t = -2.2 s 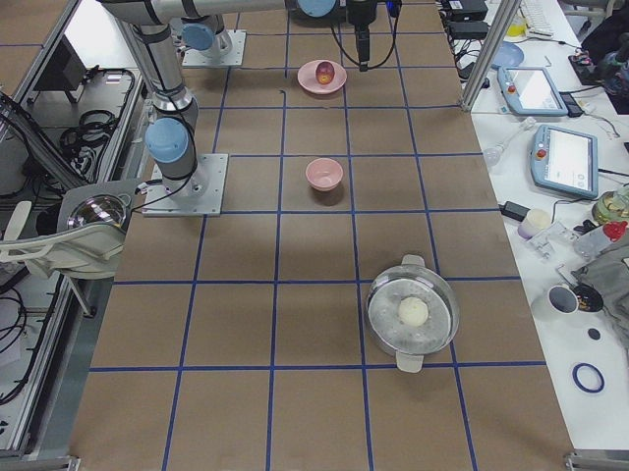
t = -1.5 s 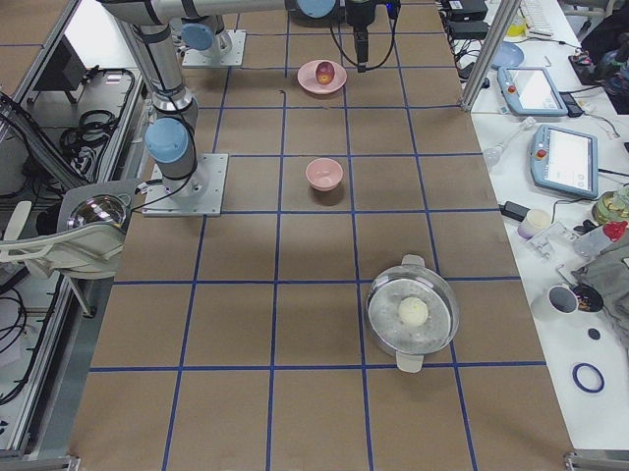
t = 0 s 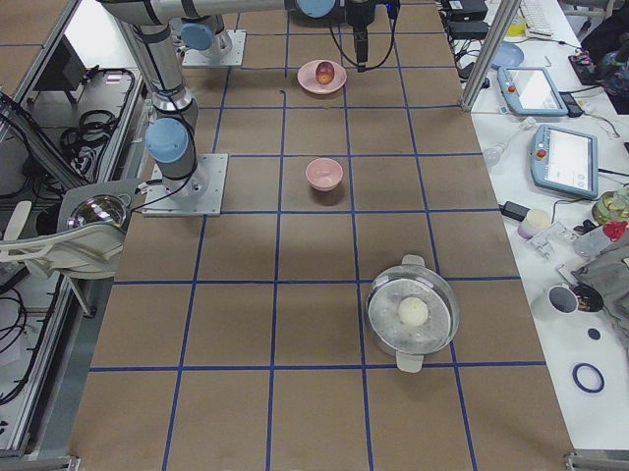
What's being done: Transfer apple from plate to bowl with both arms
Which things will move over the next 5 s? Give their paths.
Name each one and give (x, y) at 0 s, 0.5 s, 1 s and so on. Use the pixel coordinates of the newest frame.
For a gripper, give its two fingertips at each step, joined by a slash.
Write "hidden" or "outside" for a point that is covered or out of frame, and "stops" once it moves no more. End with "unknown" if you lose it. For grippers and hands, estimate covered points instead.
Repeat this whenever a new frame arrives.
small pink bowl: (324, 174) (324, 174) (324, 174) (324, 174) (324, 174) (324, 174) (324, 174) (324, 174) (324, 174) (328, 155) (331, 136)
left gripper: outside outside outside outside outside outside (327, 60)/(327, 51) (326, 69)/(326, 60) (325, 79)/(325, 69) (326, 76)/(326, 67) (328, 72)/(328, 63)
right gripper: (362, 72)/(361, 63) (362, 72)/(361, 63) (362, 72)/(361, 63) (361, 74)/(361, 65) (361, 77)/(361, 67) (357, 125)/(358, 115) (349, 162)/(351, 151) (337, 176)/(340, 167) (326, 190)/(329, 182) (329, 171)/(331, 165) (332, 152)/(335, 147)

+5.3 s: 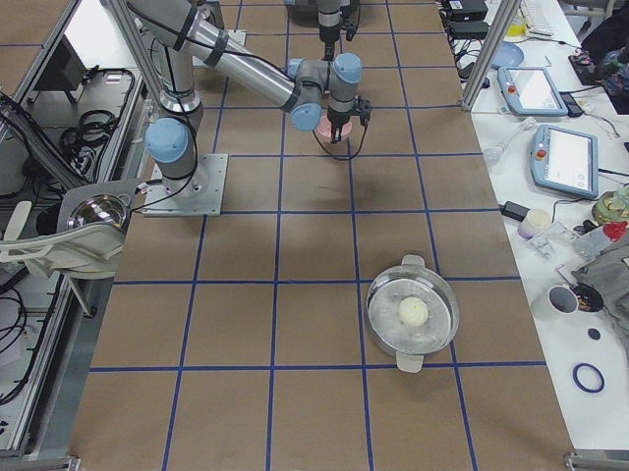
red apple: hidden hidden hidden (325, 90) (325, 100) (324, 111) (323, 118) stops
small pink bowl: (333, 127) (323, 123) stops
left gripper: (328, 71)/(328, 62) (327, 66)/(327, 57) (326, 79)/(326, 70) (326, 95)/(326, 86) (326, 105)/(326, 96) (325, 114)/(325, 106) (324, 120)/(324, 111) outside outside outside outside
right gripper: (334, 142)/(336, 137) (327, 137)/(330, 130) (337, 117)/(338, 110) (348, 96)/(348, 87) (347, 91)/(347, 82) (345, 86)/(345, 77) stops

